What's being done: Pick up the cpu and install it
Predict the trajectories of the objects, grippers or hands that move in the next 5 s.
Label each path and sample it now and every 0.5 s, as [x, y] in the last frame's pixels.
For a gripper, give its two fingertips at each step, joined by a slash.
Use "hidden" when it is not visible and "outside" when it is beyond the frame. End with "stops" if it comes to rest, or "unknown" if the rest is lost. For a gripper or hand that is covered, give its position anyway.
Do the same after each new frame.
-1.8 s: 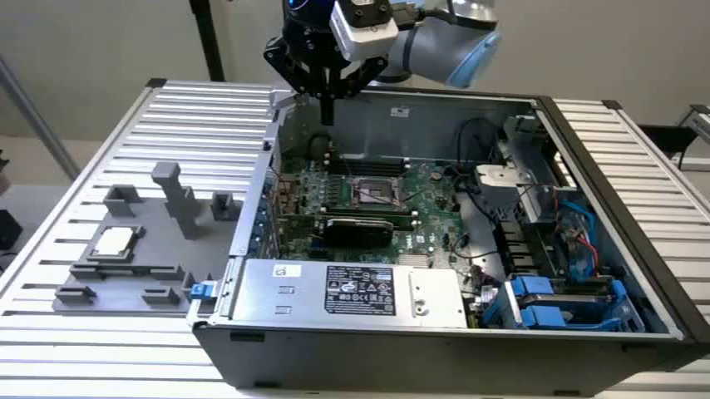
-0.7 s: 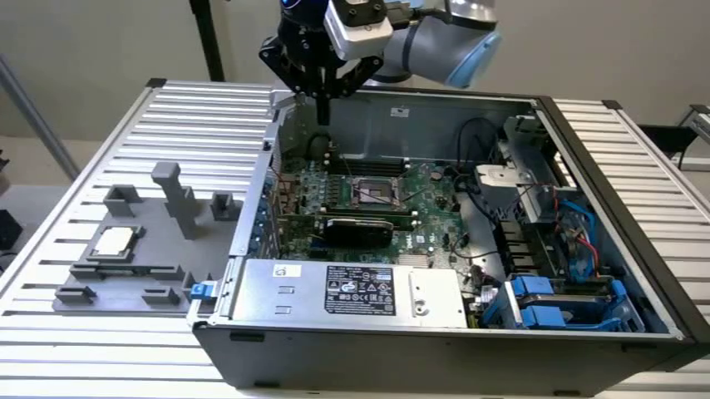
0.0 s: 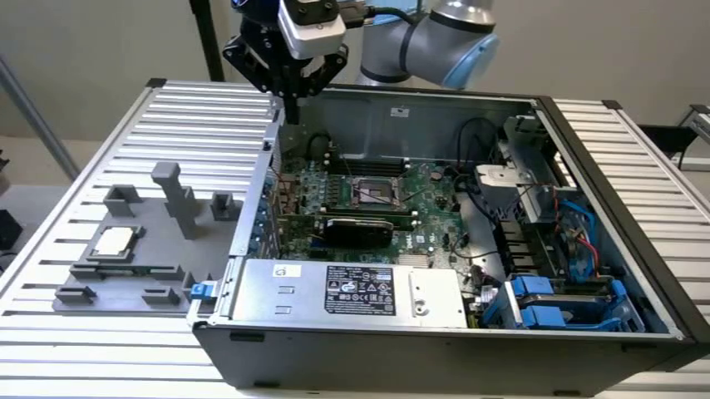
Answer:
gripper: [297, 120]/[296, 120] [278, 120]/[277, 120] [259, 120]/[258, 120] [240, 121]/[239, 121] [220, 123]/[220, 123] [201, 125]/[200, 125] [181, 127]/[180, 127] [161, 130]/[161, 130] [142, 134]/[141, 134] [123, 139]/[122, 139] [104, 144]/[103, 144]

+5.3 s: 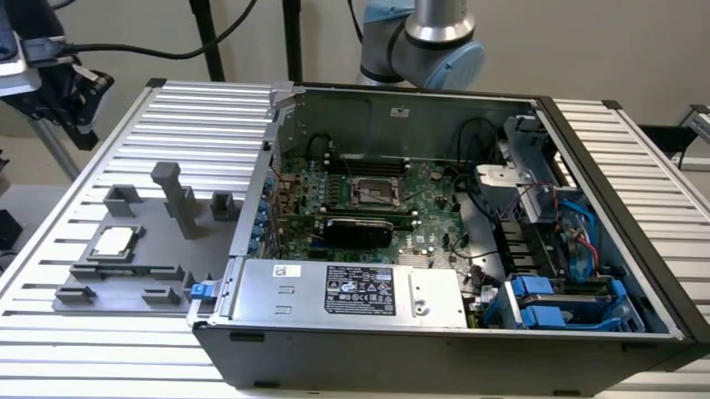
gripper: [92, 146]/[92, 146] [74, 151]/[73, 151] [65, 153]/[65, 153] [65, 153]/[65, 153] [65, 153]/[65, 153] [69, 153]/[60, 153] [79, 153]/[50, 151] [85, 152]/[41, 149] [92, 154]/[37, 150] [95, 159]/[41, 155] [99, 164]/[45, 161]

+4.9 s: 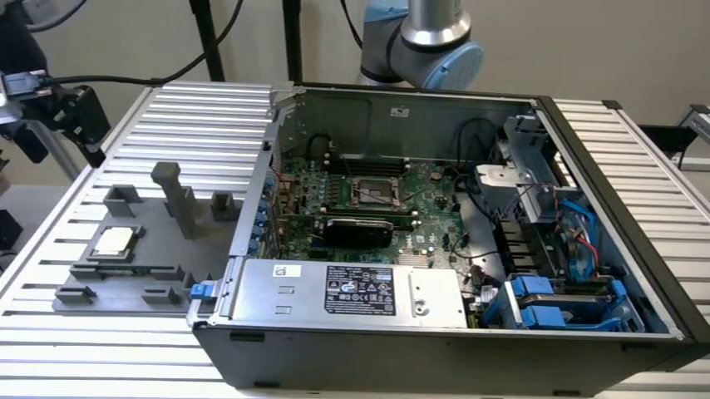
gripper: [98, 163]/[45, 159] [101, 169]/[48, 165] [104, 174]/[52, 170] [107, 179]/[55, 176] [109, 184]/[58, 181] [111, 189]/[61, 186] [114, 194]/[64, 190] [116, 199]/[67, 195] [118, 203]/[70, 200] [120, 209]/[72, 205] [121, 216]/[73, 212]

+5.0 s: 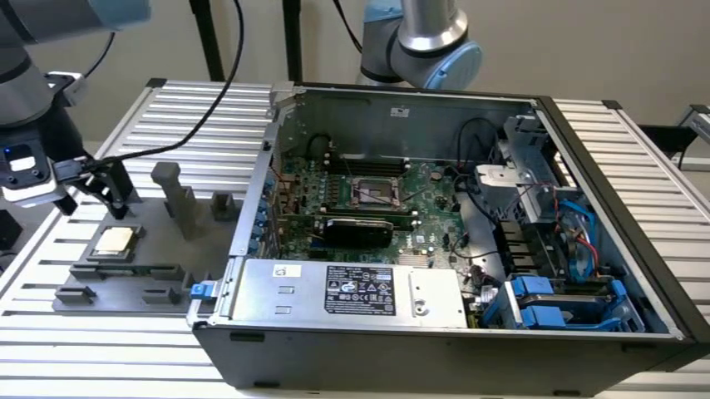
gripper: [121, 216]/[73, 212] [120, 226]/[73, 222] [124, 231]/[77, 228] [129, 235]/[82, 232] [131, 239]/[86, 236] [134, 242]/[89, 238] [136, 243]/[91, 240] [137, 242]/[93, 239] [137, 243]/[94, 240] stops

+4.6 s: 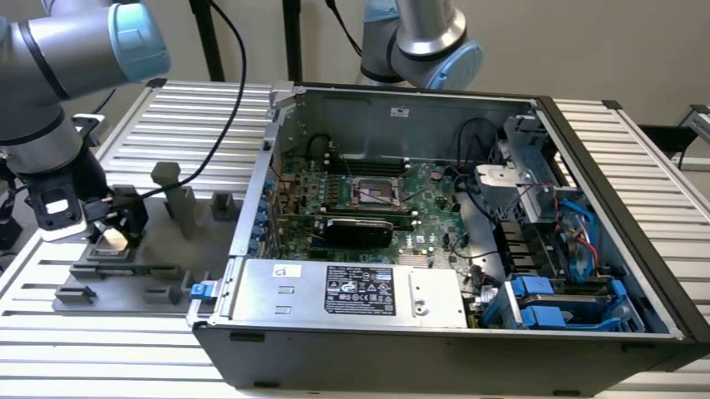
square silver CPU: [114, 241] [115, 241] [115, 241] [115, 241] [113, 236] [107, 227] [101, 218] [95, 208] [91, 197] [90, 185] [93, 172]
gripper: [135, 244]/[97, 241] [133, 244]/[101, 242] [132, 244]/[102, 242] [132, 244]/[102, 242] [130, 242]/[100, 240] [125, 233]/[93, 231] [119, 223]/[87, 221] [116, 212]/[83, 210] [114, 201]/[79, 199] [113, 189]/[77, 187] [115, 176]/[78, 174]

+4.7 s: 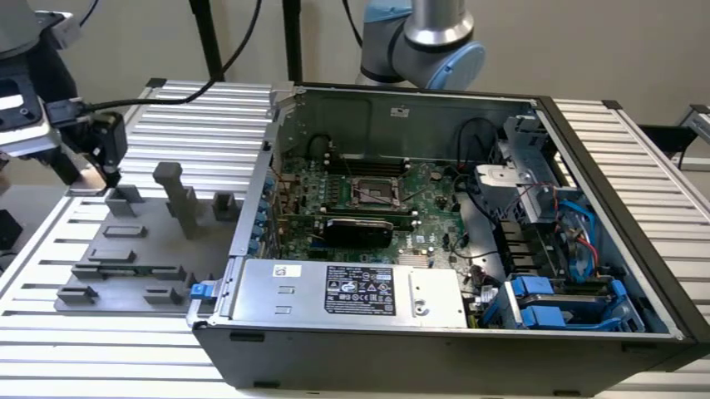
square silver CPU: [90, 181] [95, 167] [100, 153] [106, 140] [118, 131] [136, 125] [154, 121] [176, 121] [198, 121] [220, 122] [242, 121]
gripper: [114, 184]/[77, 182] [117, 171]/[78, 169] [122, 156]/[82, 155] [131, 142]/[90, 140] [145, 130]/[102, 127] [163, 124]/[120, 121] [183, 123]/[140, 121] [204, 124]/[161, 121] [225, 124]/[182, 121] [246, 125]/[204, 122] [267, 125]/[225, 122]

